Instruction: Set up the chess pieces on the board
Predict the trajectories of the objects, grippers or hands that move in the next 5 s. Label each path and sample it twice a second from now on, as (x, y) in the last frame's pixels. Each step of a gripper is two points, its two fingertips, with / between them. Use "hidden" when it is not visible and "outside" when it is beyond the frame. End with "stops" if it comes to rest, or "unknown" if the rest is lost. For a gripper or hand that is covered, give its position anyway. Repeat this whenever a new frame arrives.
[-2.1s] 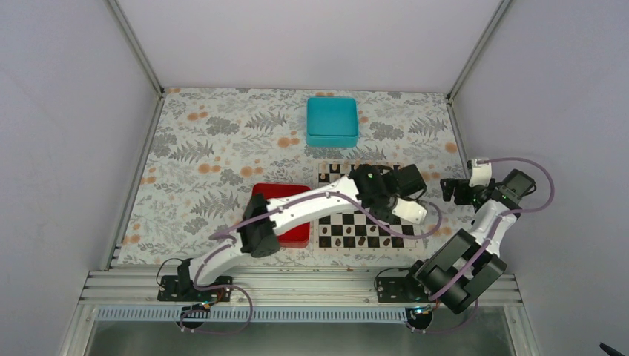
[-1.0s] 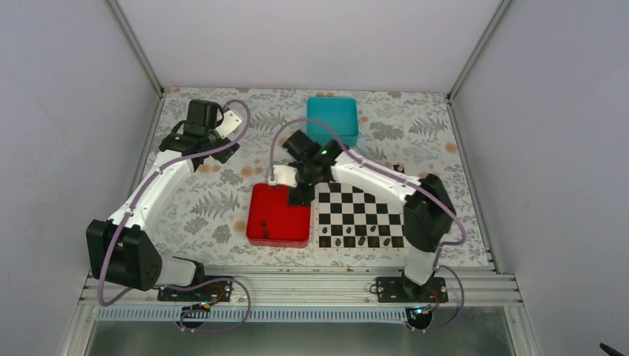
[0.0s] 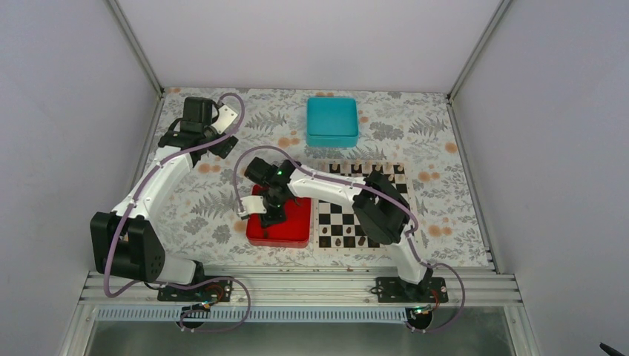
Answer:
robot's right gripper: (263, 228)/(261, 219) (262, 229)/(260, 220) (262, 226)/(262, 222) (272, 205)/(272, 203) (358, 185)/(359, 184) (394, 219)/(395, 217) (395, 228)/(396, 227) (396, 228)/(397, 227) (395, 228)/(396, 227) (394, 231)/(397, 226) (396, 214)/(402, 205)

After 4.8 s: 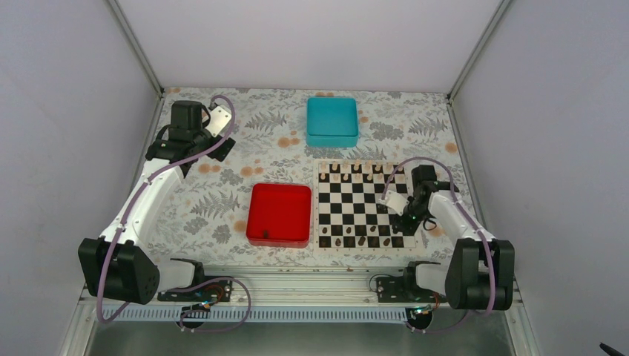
red square tray: (279, 214) (279, 214) (279, 214) (262, 216) (247, 225) (246, 231) (246, 231) (245, 229) (246, 216) (253, 204) (255, 202)
dark chess piece: (265, 234) (265, 234) (265, 234) (252, 236) (238, 247) (235, 254) (235, 254) hidden hidden (272, 217) (276, 207)
robot's left gripper: (203, 120)/(230, 140) (208, 122)/(233, 142) (223, 143)/(223, 143) (197, 142)/(197, 142) (191, 155)/(191, 155) (204, 173)/(204, 173) (209, 185)/(209, 185) (213, 198)/(213, 198) (219, 202)/(219, 202) (220, 207)/(220, 207) (225, 217)/(225, 217)
robot's right gripper: (394, 228)/(399, 221) (374, 184)/(378, 175) (328, 220)/(328, 219) (297, 198)/(298, 197) (267, 189)/(267, 189) (298, 216)/(298, 216) (276, 270)/(276, 270) (270, 264)/(270, 263) (277, 236)/(277, 235) (289, 209)/(289, 209) (286, 185)/(286, 184)

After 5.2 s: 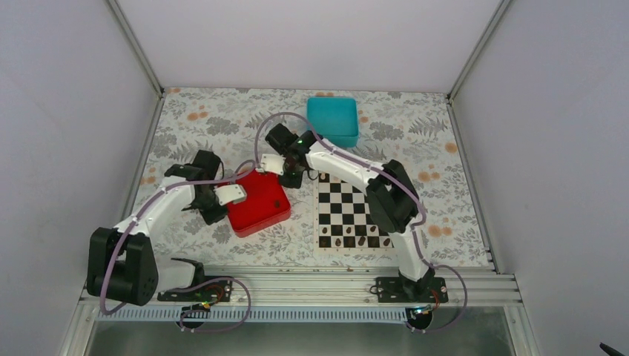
robot's left gripper: (221, 214)/(223, 217) (203, 162)/(220, 186) (197, 138)/(221, 161) (194, 132)/(219, 154) (193, 133)/(218, 155) (193, 133)/(218, 155) (193, 130)/(218, 152) (192, 124)/(220, 144) (199, 124)/(225, 143) stops
robot's right gripper: (286, 181)/(287, 178) (274, 195)/(275, 182) (276, 208)/(276, 195) (276, 209)/(276, 198) (277, 208)/(278, 201) (279, 204)/(279, 201) (298, 178)/(299, 175) (378, 189)/(379, 186) (419, 220)/(421, 217) (417, 235)/(419, 232) (415, 235)/(416, 232)

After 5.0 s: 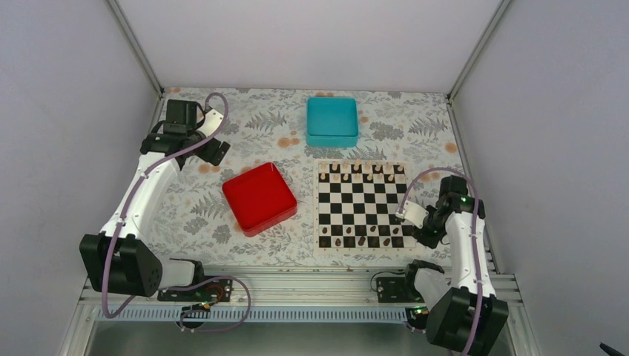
robot's left gripper: (198, 129)/(225, 148) (201, 136)/(226, 156) (202, 135)/(227, 156) (204, 135)/(229, 156) (206, 135)/(230, 155) (206, 136)/(230, 155) (206, 138)/(230, 158) stops
robot's right gripper: (415, 235)/(416, 232) (417, 231)/(419, 228) (420, 231)/(422, 228) (420, 235)/(421, 233) (411, 238)/(411, 235) (408, 239)/(409, 236) (407, 240)/(407, 237) (406, 239)/(407, 236) (407, 241)/(408, 237) (408, 242)/(410, 236) (417, 222)/(424, 201)

